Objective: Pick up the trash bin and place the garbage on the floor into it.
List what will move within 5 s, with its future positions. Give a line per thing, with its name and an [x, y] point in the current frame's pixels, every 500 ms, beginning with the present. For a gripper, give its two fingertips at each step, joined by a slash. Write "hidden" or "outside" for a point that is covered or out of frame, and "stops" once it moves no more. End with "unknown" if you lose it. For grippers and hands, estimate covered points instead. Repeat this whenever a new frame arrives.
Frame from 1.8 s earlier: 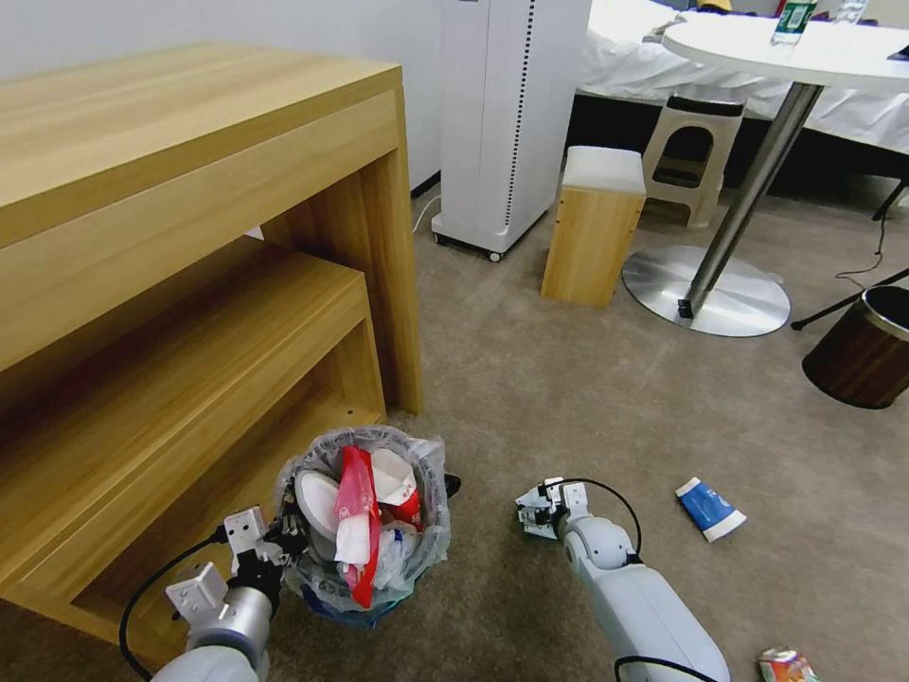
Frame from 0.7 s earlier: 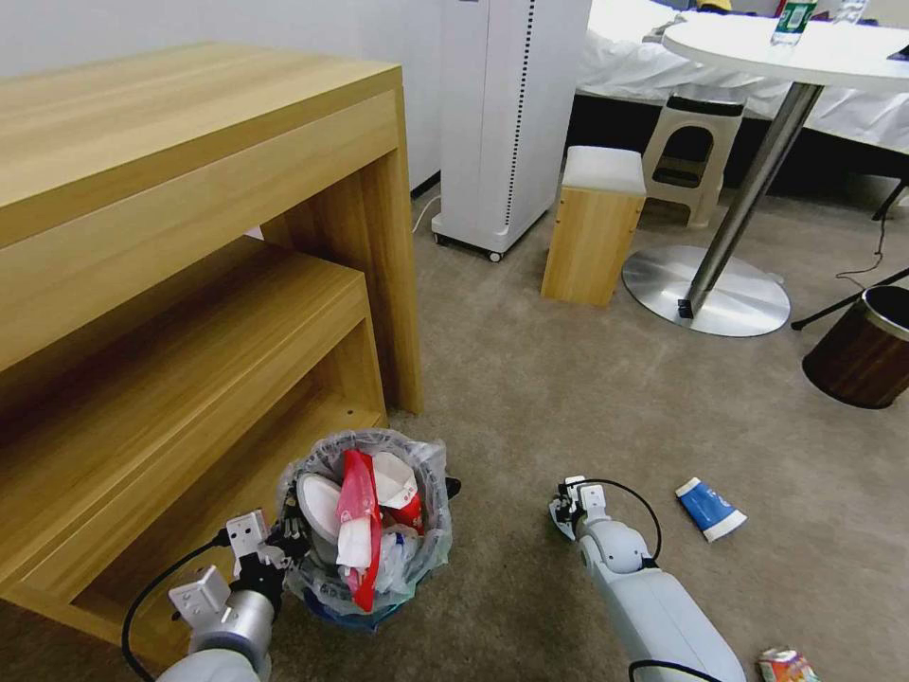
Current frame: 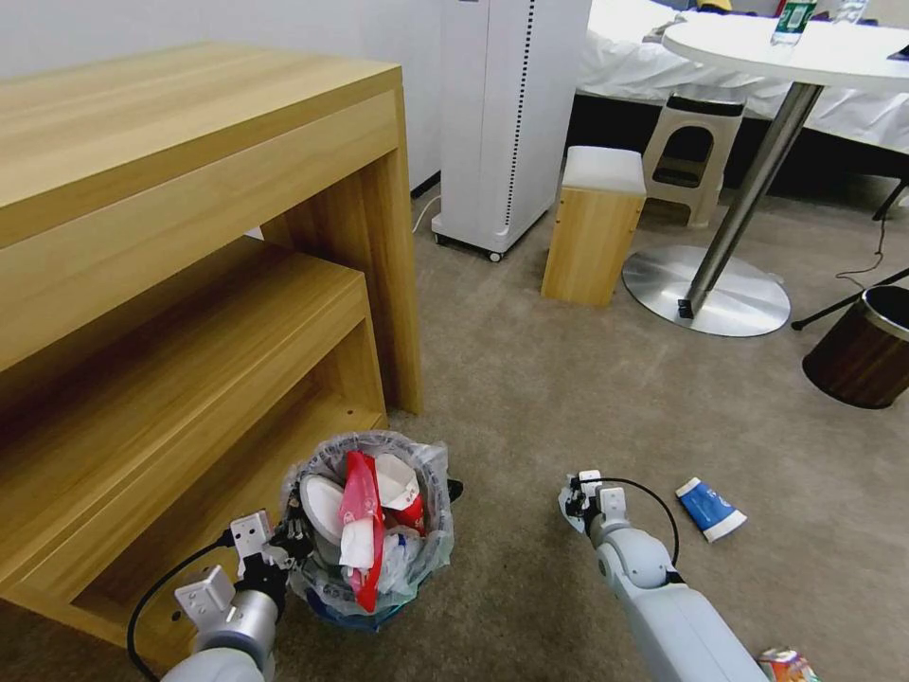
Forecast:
trash bin with plastic liner: [369, 533] [374, 534] [383, 537] [395, 544] [407, 552] [409, 553] [410, 549] [413, 547] stops
light blue face mask: [577, 504] [571, 462] [535, 421] [498, 399] [456, 445] [416, 493] [409, 517] [416, 528] [406, 535] stops
robot's left gripper: [306, 503]/[306, 503] [312, 504]/[312, 504] [317, 503]/[318, 503] [331, 507]/[332, 507] [347, 517]/[348, 517] [352, 515]/[353, 515] [352, 510]/[352, 510] [353, 507]/[354, 507] [360, 506]/[361, 506] stops
robot's right gripper: [573, 484]/[573, 484] [566, 436]/[566, 436] [535, 387]/[535, 387] [502, 379]/[502, 379] [453, 415]/[453, 415] [399, 474]/[399, 474] [395, 500]/[395, 500] [406, 499]/[401, 512] [421, 486]/[399, 535] [432, 469]/[403, 535] [458, 413]/[422, 467]

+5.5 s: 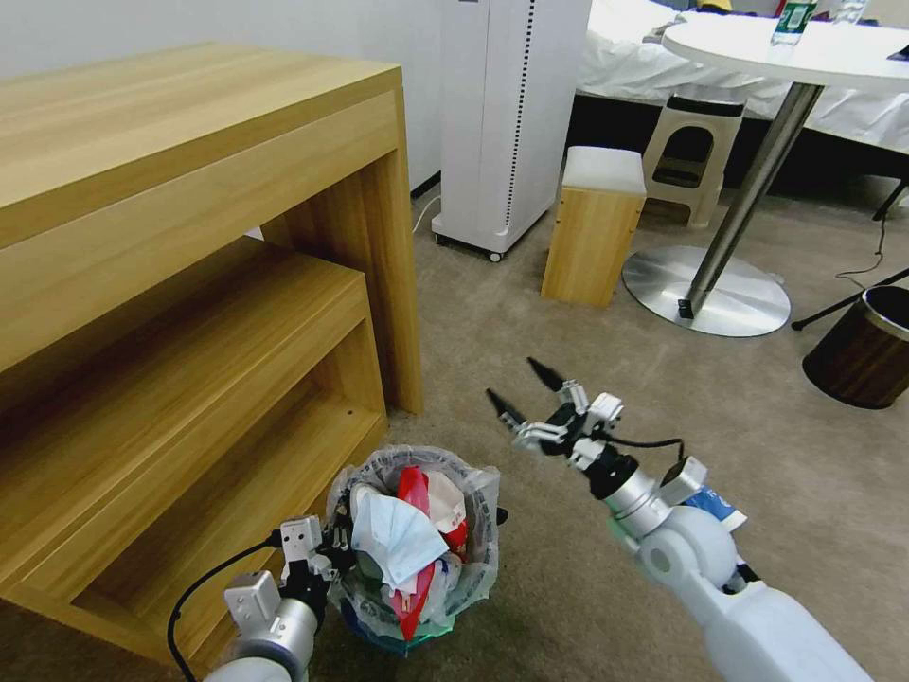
trash bin with plastic liner: [412, 548] [408, 547] [404, 545] [401, 544] [402, 544] [400, 543] [398, 543] [392, 536] [385, 527] stops
light blue face mask: [396, 537] [393, 536] [389, 535] [387, 534] [387, 533] [386, 531] [385, 531] [376, 526] [369, 519] stops
crushed orange soda can: hidden hidden hidden hidden [698, 602] [655, 565] [619, 543] [614, 540] [614, 540] [611, 539] [596, 533]
robot's left gripper: [351, 510]/[352, 510] [345, 507]/[345, 507] [340, 506]/[341, 506] [340, 506]/[341, 506] [341, 506]/[342, 506] [339, 505]/[340, 505] [339, 506]/[339, 506] [331, 500]/[331, 500] [325, 495]/[325, 494] stops
robot's right gripper: [528, 363]/[488, 396] [595, 352]/[549, 370] [619, 366]/[569, 380] [623, 376]/[573, 390] [619, 380]/[569, 393] [612, 380]/[563, 393] [612, 380]/[562, 392] [613, 380]/[562, 393] [627, 382]/[574, 394] [636, 381]/[583, 393] [641, 384]/[587, 395]

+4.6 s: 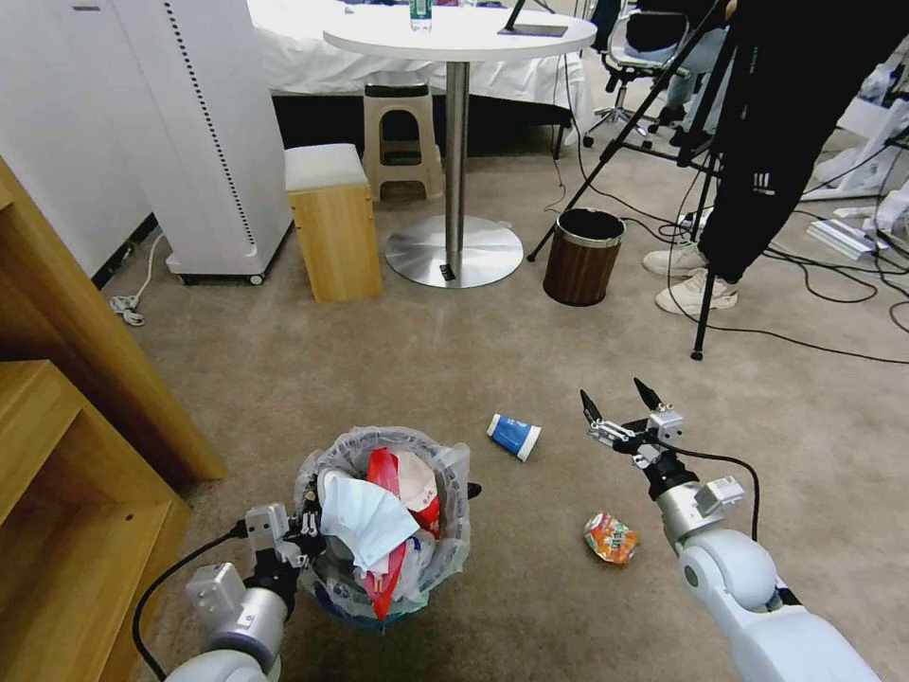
crushed orange soda can: [611, 539] [596, 533] [597, 539] [600, 556] [605, 573] stops
robot's right gripper: [636, 382]/[582, 394] [644, 384]/[590, 395] [644, 387]/[594, 395] [643, 387]/[592, 396] [644, 386]/[591, 396] [661, 430]/[606, 443] [654, 461]/[603, 479] [632, 494]/[588, 527] [647, 539]/[606, 575] [653, 562]/[614, 594] [662, 570]/[623, 598]

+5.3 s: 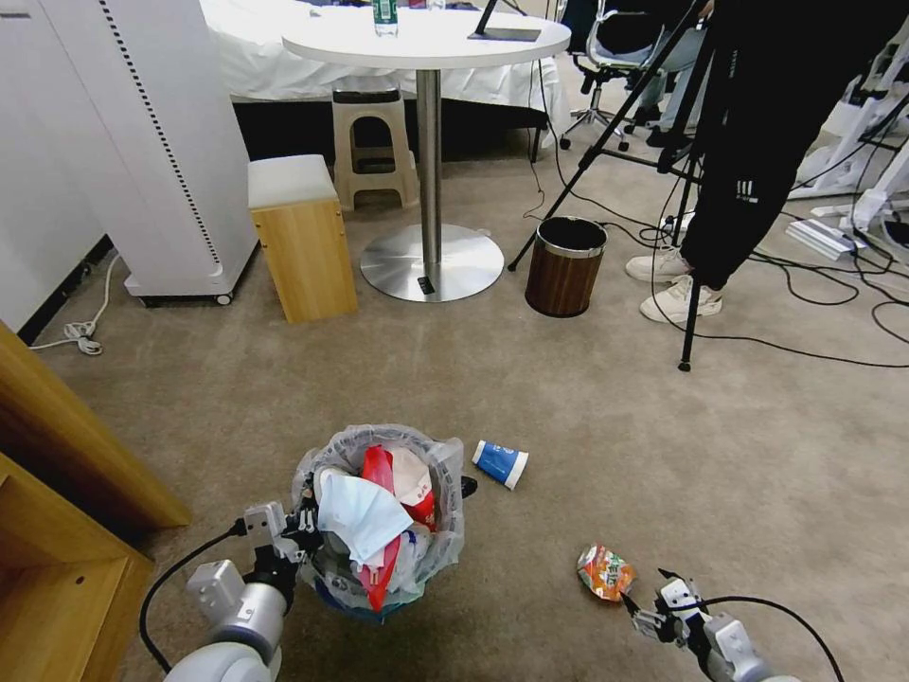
robot's right gripper: [661, 573]/[622, 596] [653, 572]/[616, 593] [648, 582]/[610, 601] [642, 574]/[605, 589] [637, 575]/[599, 585] [640, 580]/[601, 587] [635, 575]/[601, 580] [631, 579]/[610, 581] [634, 574]/[615, 575] [635, 579]/[612, 581] [643, 589]/[616, 590]

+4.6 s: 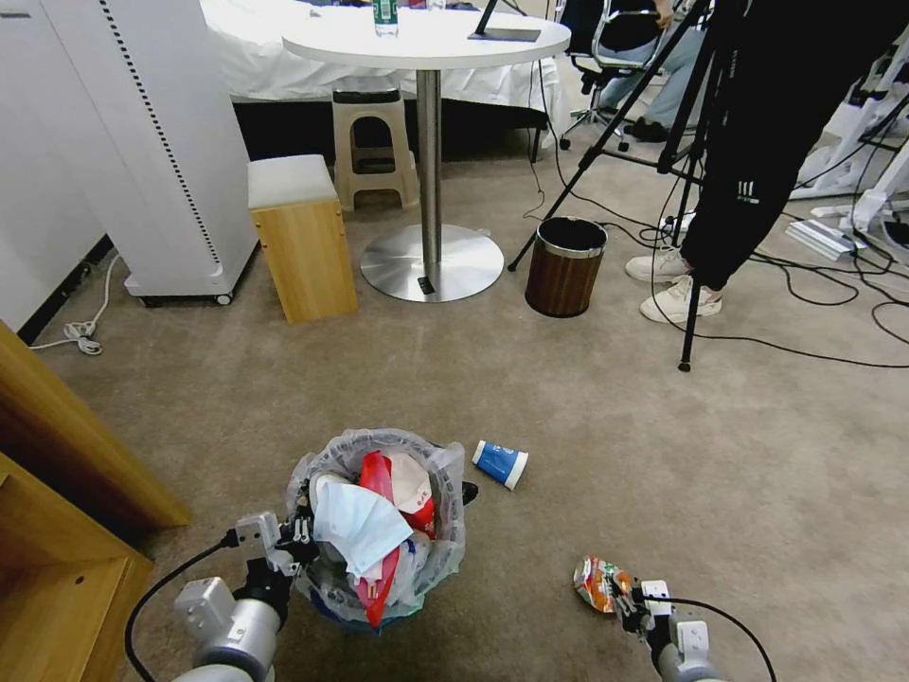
trash bin with plastic liner: [376, 530] [378, 531] [378, 530] [377, 532] [376, 534] [381, 540] [390, 548] [400, 556] [409, 560] stops
light blue face mask: [361, 524] [362, 525] [362, 525] [362, 526] [360, 528] [365, 533] [373, 540] [384, 547] [393, 550] [396, 550] [390, 544]
crushed orange soda can: [602, 585] [602, 585] [601, 585] [600, 573] [598, 556] [592, 515] [563, 473] [525, 465] [492, 492] [468, 515] [455, 528]
robot's left gripper: [314, 499]/[315, 498] [317, 498]/[318, 498] [317, 498]/[318, 498] [316, 499]/[316, 499] [314, 500]/[315, 500] [319, 507]/[319, 507] [328, 513]/[328, 512] [340, 518]/[340, 518] [351, 523]/[352, 523] stops
robot's right gripper: [637, 581]/[612, 583] [643, 589]/[616, 590] [628, 598]/[608, 599] [621, 594]/[615, 594] [620, 579]/[613, 579] [616, 539]/[610, 540] [592, 492]/[586, 494] [542, 470]/[537, 476] [511, 493]/[508, 501] [487, 511]/[485, 520] [478, 518]/[476, 528]

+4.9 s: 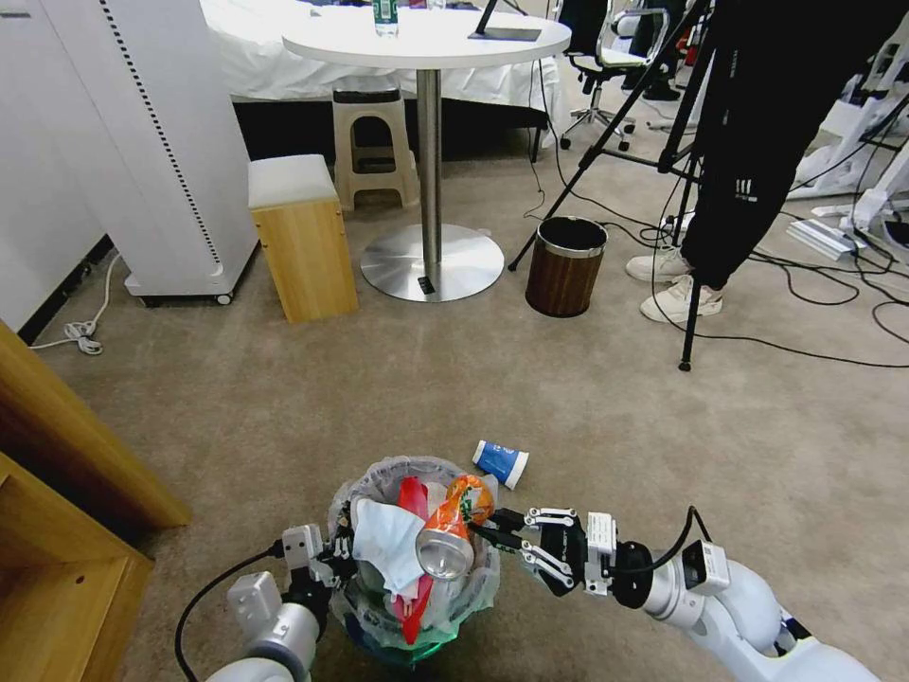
trash bin with plastic liner: [413, 560] [409, 554] [412, 551] [420, 555] [426, 559] [424, 556] [418, 550] [406, 538] [395, 526] [389, 521] [386, 520]
light blue face mask: [391, 546] [386, 537] [387, 534] [393, 538] [397, 541] [394, 537] [388, 530] [378, 518] [368, 505] [362, 499] [359, 498]
crushed orange soda can: [456, 526] [449, 536] [438, 537] [434, 531] [421, 540] [408, 545] [402, 539] [390, 527] [377, 516] [370, 511] [368, 510]
robot's left gripper: [354, 525]/[354, 525] [346, 520]/[346, 520] [351, 518]/[351, 518] [356, 519]/[356, 519] [362, 522]/[362, 521] [363, 525]/[364, 525] [354, 516]/[355, 516] [340, 505]/[340, 505] [337, 495]/[338, 495] [326, 481]/[327, 481] [328, 483]/[328, 483]
robot's right gripper: [476, 517]/[475, 527] [473, 525]/[471, 535] [460, 531]/[458, 541] [457, 524]/[454, 533] [460, 511]/[452, 541] [477, 494]/[459, 566] [486, 486]/[467, 561] [501, 472]/[478, 544] [519, 446]/[490, 510] [555, 417]/[511, 458] [605, 401]/[551, 424]

